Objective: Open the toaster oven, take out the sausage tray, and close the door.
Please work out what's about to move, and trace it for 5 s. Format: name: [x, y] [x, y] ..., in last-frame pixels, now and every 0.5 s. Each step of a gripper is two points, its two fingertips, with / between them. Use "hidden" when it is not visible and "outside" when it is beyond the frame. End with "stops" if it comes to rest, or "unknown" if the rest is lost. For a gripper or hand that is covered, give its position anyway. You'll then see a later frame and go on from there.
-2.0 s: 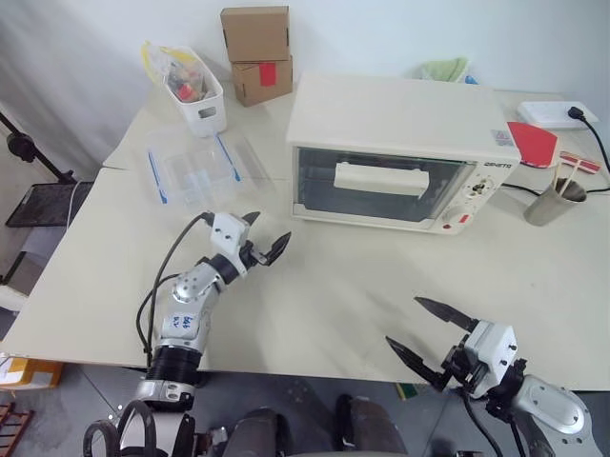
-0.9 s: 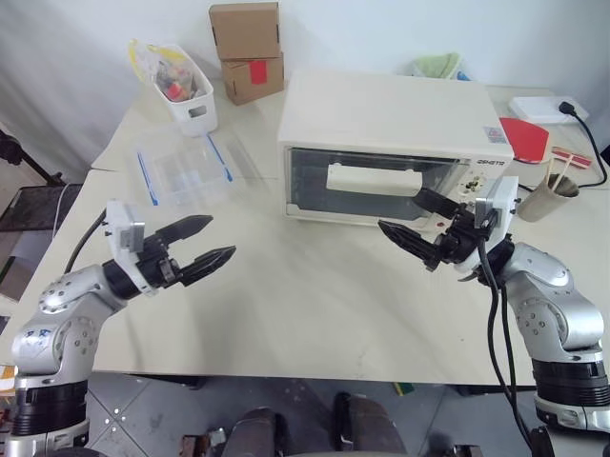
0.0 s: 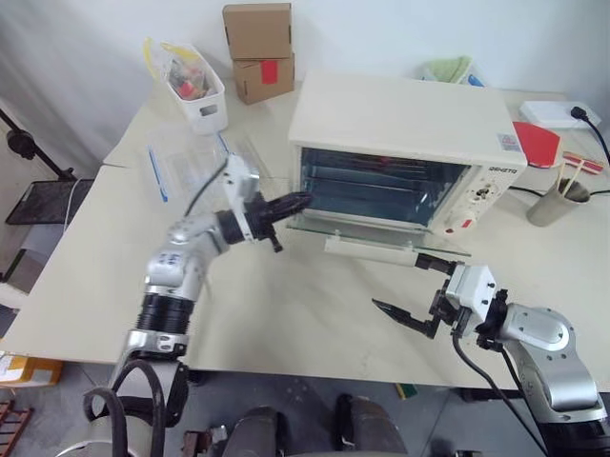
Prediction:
white toaster oven: [402, 153] [400, 154] [391, 153] [389, 153] [382, 151] [379, 150] [376, 149] [377, 147] [390, 149] [395, 147] [396, 146]
glass oven door with white handle: [372, 237] [366, 251] [355, 263] [353, 262] [348, 262] [346, 261] [344, 261] [342, 254] [353, 257] [358, 256] [362, 254]
metal baking tray: [375, 157] [374, 157] [365, 156] [363, 156] [356, 156] [354, 156] [352, 155] [354, 154] [361, 177] [367, 193] [369, 202]
red sausage: [381, 156] [380, 156] [371, 155] [369, 155] [362, 154] [360, 154] [357, 153] [359, 152] [359, 178] [363, 194] [365, 204]
left gripper: [311, 194]/[312, 199] [312, 228]/[313, 230] [308, 249]/[309, 253] [264, 236]/[282, 258] [247, 227]/[274, 256] [262, 216]/[288, 247] [278, 205]/[303, 237] [295, 154]/[316, 187] [290, 169]/[312, 198] [290, 189]/[307, 217] [291, 208]/[303, 233]
right gripper: [401, 256]/[372, 300] [470, 301]/[434, 333] [444, 234]/[407, 276] [376, 181]/[351, 214] [363, 163]/[350, 178] [352, 160]/[345, 170] [341, 157]/[339, 163] [341, 157]/[340, 162] [347, 197]/[348, 204] [352, 214]/[353, 222] [355, 224]/[357, 233]

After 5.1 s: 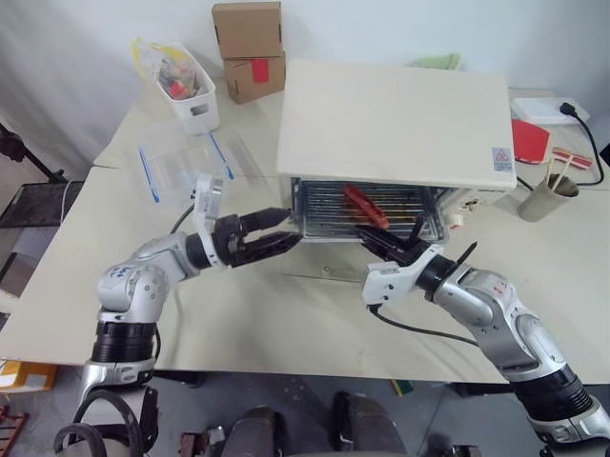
white toaster oven: [396, 146] [400, 141] [401, 142] [402, 142] [399, 144] [400, 146] [401, 148] [402, 149] [406, 148] [409, 147] [411, 147]
glass oven door with white handle: [362, 253] [366, 246] [367, 239] [368, 238] [366, 240] [367, 241] [367, 245] [367, 253] [370, 250] [374, 229] [389, 184]
metal baking tray: [369, 204] [372, 207] [370, 218] [374, 218] [341, 225] [333, 217] [312, 220] [244, 252] [193, 250] [186, 247] [236, 261]
red sausage: [366, 206] [367, 206] [366, 216] [372, 217] [336, 228] [322, 232] [297, 245] [237, 281] [202, 277] [198, 274] [234, 285]
left gripper: [291, 211]/[302, 236] [298, 176]/[313, 199] [297, 173]/[311, 191] [280, 207]/[276, 211] [290, 208]/[285, 213] [282, 214]/[279, 220] [264, 228]/[262, 233] [207, 265]/[206, 271] [164, 273]/[165, 279] [160, 271]/[161, 278] [202, 273]/[201, 279]
right gripper: [356, 226]/[357, 235] [357, 225]/[359, 234] [354, 238]/[357, 247] [357, 239]/[359, 247] [330, 248]/[334, 255] [336, 240]/[333, 262] [357, 237]/[347, 267] [427, 255]/[421, 268] [456, 275]/[457, 279] [434, 251]/[435, 255] [460, 219]/[457, 232]

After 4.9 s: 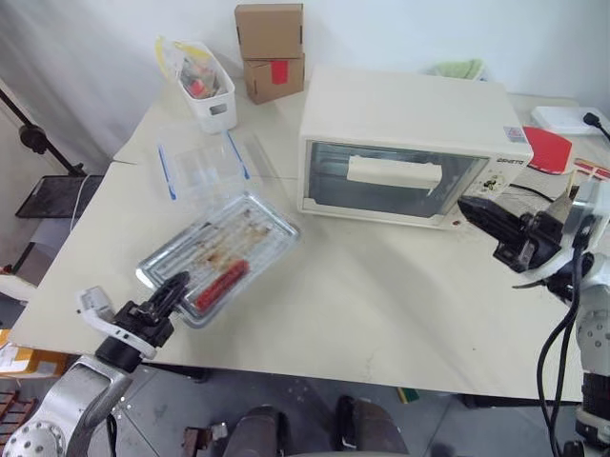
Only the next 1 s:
metal baking tray: [219, 258] [304, 271] [362, 286]
red sausage: [221, 285] [284, 288] [341, 293]
left gripper: [188, 273]/[187, 280] [261, 270]/[257, 277] [323, 268]/[316, 273]
right gripper: [458, 199]/[458, 204] [465, 299]/[450, 344] [503, 331]/[476, 378]

